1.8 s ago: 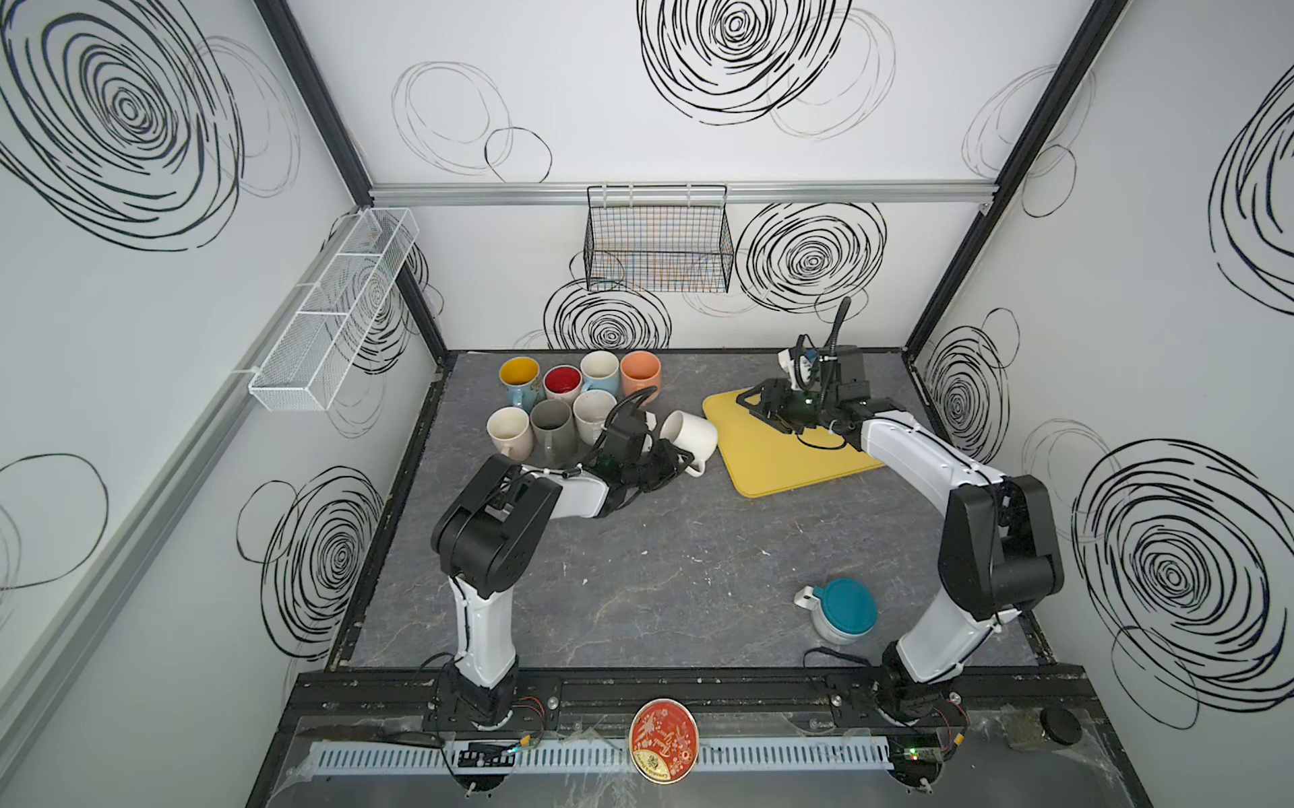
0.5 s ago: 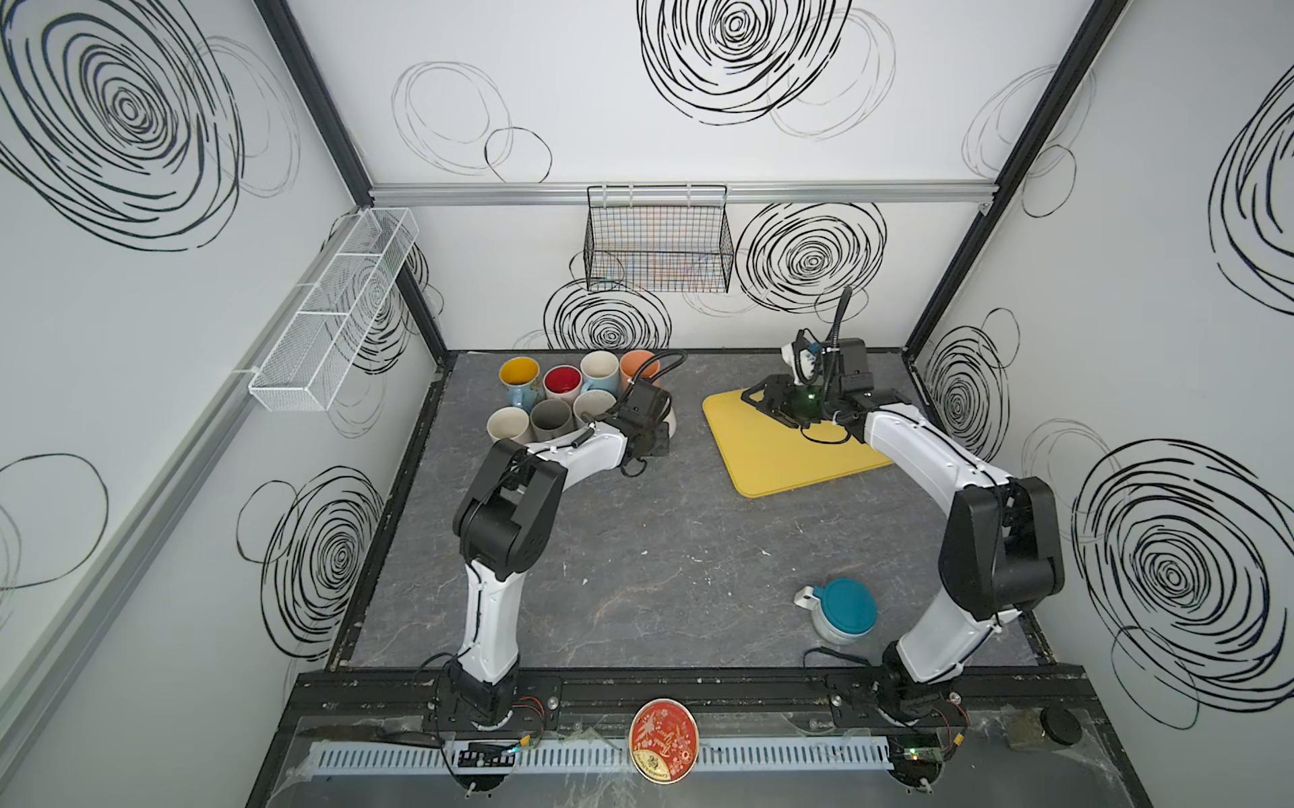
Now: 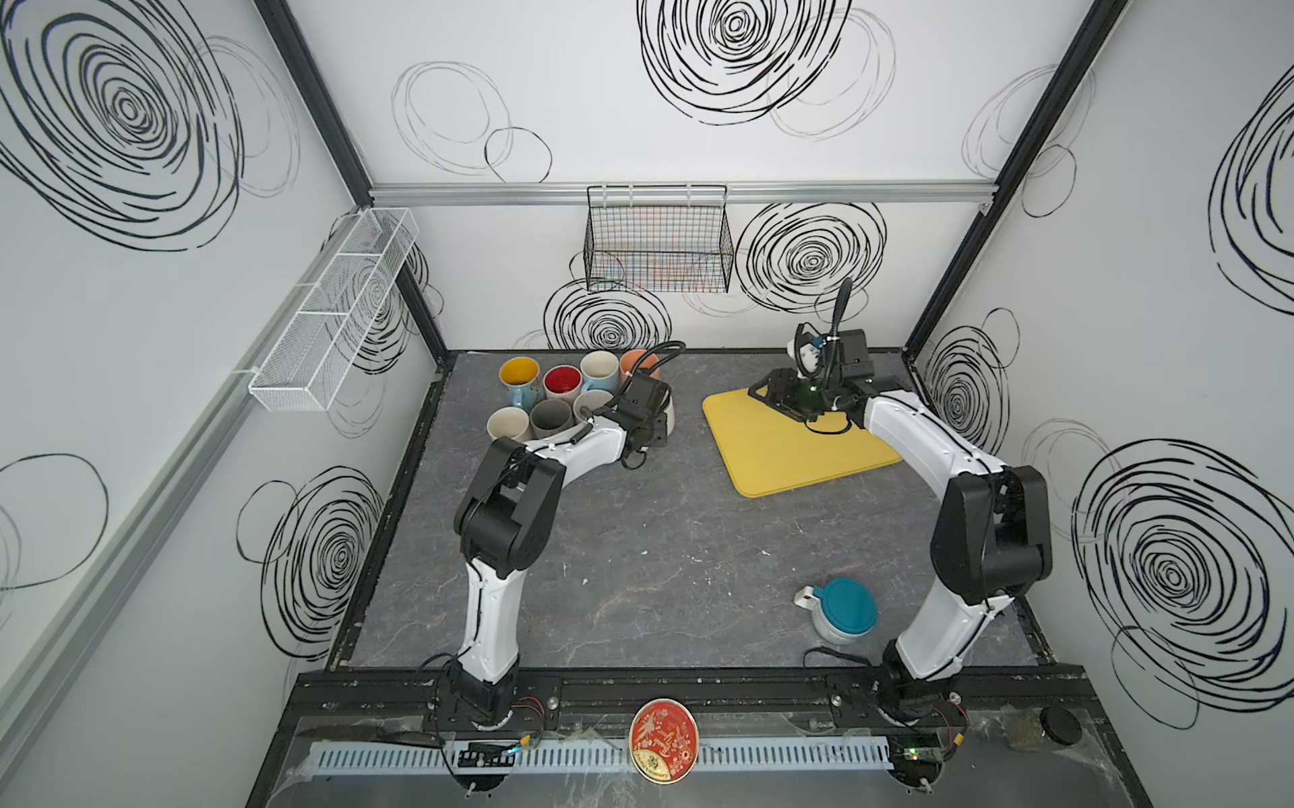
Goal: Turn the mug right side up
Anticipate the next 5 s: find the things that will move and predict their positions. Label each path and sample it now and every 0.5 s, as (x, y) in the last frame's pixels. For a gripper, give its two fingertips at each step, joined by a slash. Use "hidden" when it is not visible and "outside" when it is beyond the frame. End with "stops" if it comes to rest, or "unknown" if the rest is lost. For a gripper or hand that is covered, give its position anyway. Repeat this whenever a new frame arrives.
light grey mug: hidden (827, 382) (826, 382) (818, 384) (791, 397) (750, 420) (746, 424) (748, 424) (748, 424) (751, 426) (761, 434)
robot's left gripper: (637, 426)/(657, 427) (627, 409)/(655, 409) (630, 401)/(658, 401) (642, 404)/(670, 404) (655, 409)/(683, 410) (670, 434)/(696, 432) (691, 429)/(717, 435) (717, 419)/(738, 440) (720, 410)/(735, 434) (732, 417)/(739, 435) (745, 430)/(748, 436)
robot's right gripper: (750, 389)/(767, 398) (817, 358)/(847, 367) (832, 333)/(862, 343) (821, 349)/(843, 357) (805, 369)/(824, 376) (752, 399)/(771, 398) (762, 406)/(787, 405) (775, 441)/(800, 444) stops

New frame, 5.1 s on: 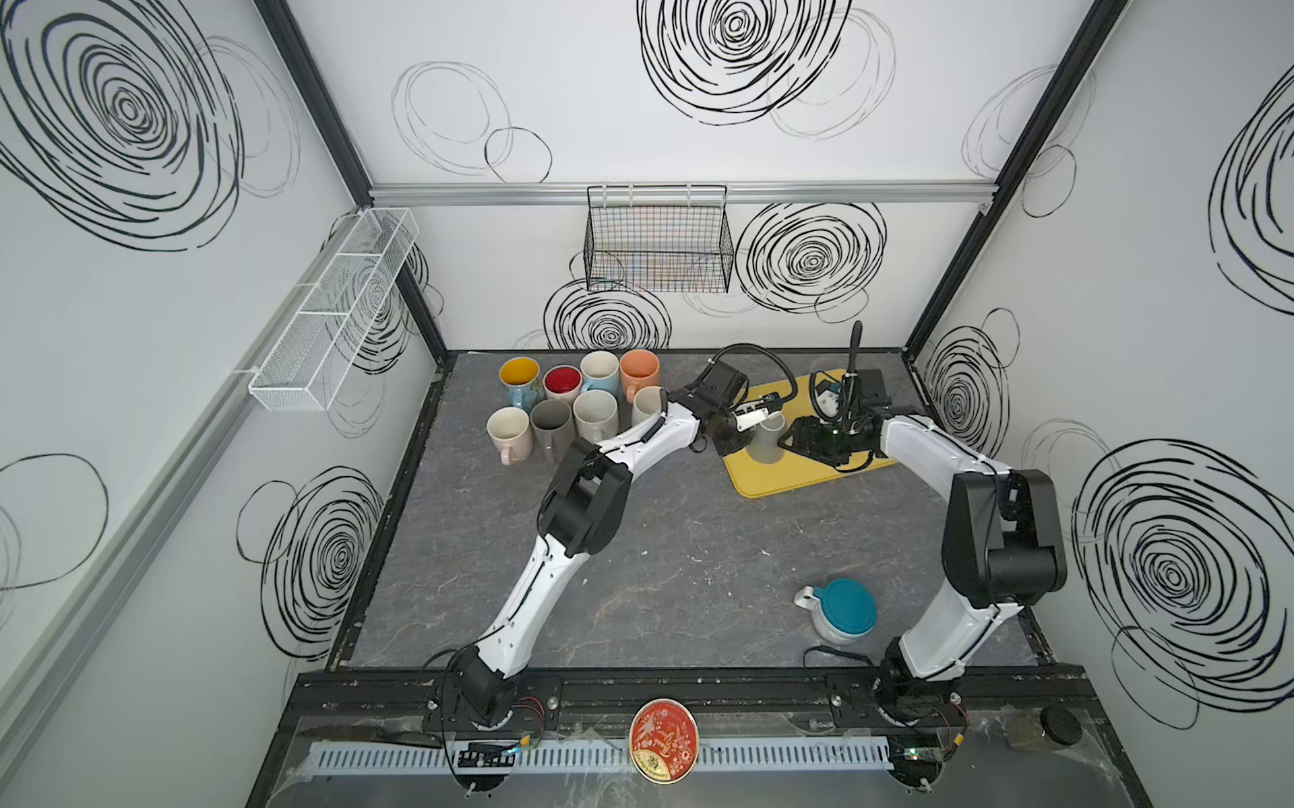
light grey mug: (764, 436) (766, 435) (770, 408) (762, 358) (759, 341) (756, 336) (753, 334) (745, 341) (729, 359) (705, 390) (676, 425)
robot's left gripper: (746, 432)/(748, 438) (749, 437)/(752, 441) (754, 419)/(759, 421) (749, 378)/(753, 379) (750, 365)/(753, 364) (750, 363)/(752, 362) (752, 361)/(753, 360) (741, 371)/(744, 369) (686, 379)/(695, 377) (581, 401)/(605, 397) (519, 434)/(558, 424)
robot's right gripper: (778, 443)/(799, 449) (778, 446)/(796, 458) (795, 426)/(808, 439) (788, 405)/(799, 413) (774, 392)/(783, 397) (763, 377)/(769, 381) (759, 368)/(762, 370) (749, 373)/(750, 374) (745, 385)/(747, 386) (691, 436)/(696, 436) (664, 469)/(668, 468)

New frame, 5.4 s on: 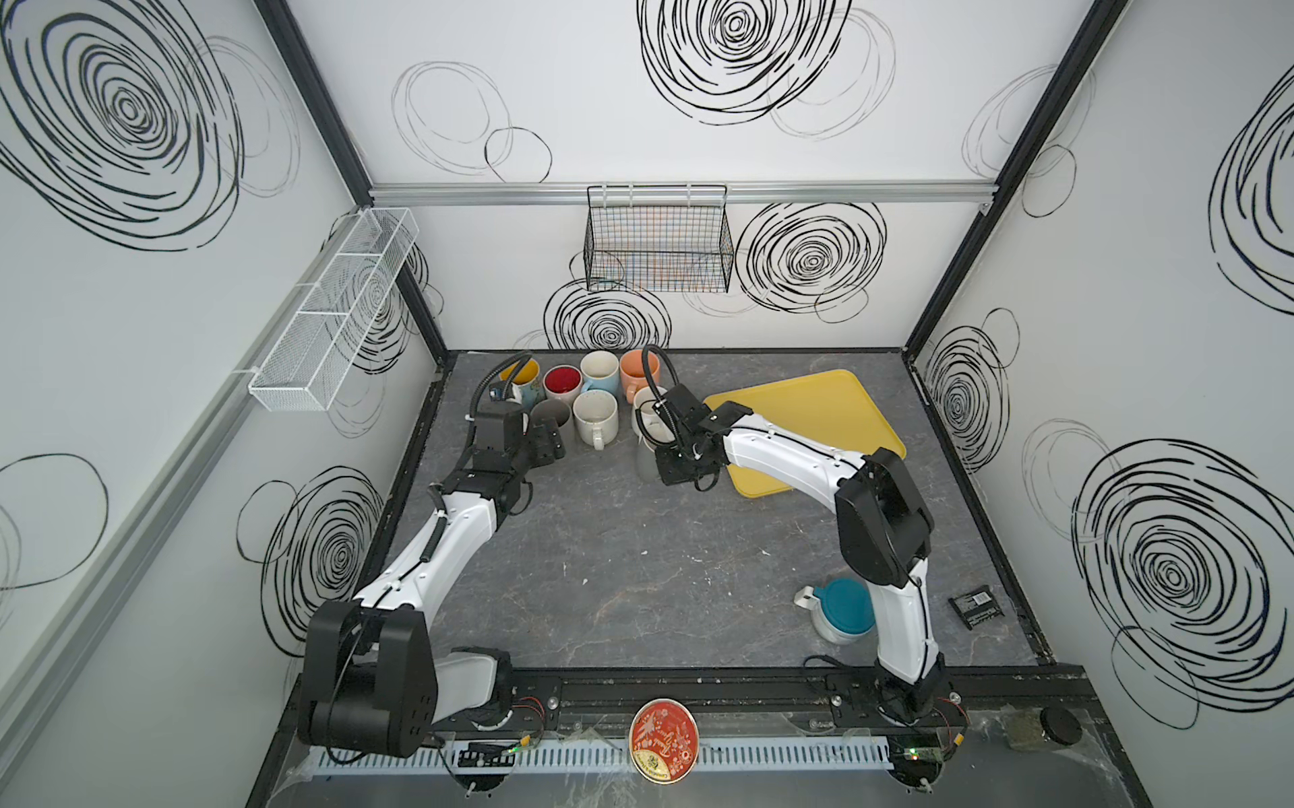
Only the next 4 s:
robot's left gripper: (514, 438)/(555, 428) (508, 437)/(549, 426) (490, 433)/(537, 420) (484, 432)/(539, 426) (486, 471)/(541, 467) (487, 484)/(540, 480) (491, 463)/(543, 457) stops
robot's right gripper: (666, 471)/(671, 470) (657, 468)/(674, 464) (666, 456)/(687, 451) (766, 415)/(807, 414) (855, 445)/(911, 459) (872, 464)/(924, 481) (870, 461)/(919, 477) (852, 459)/(900, 470) (850, 456)/(899, 466)

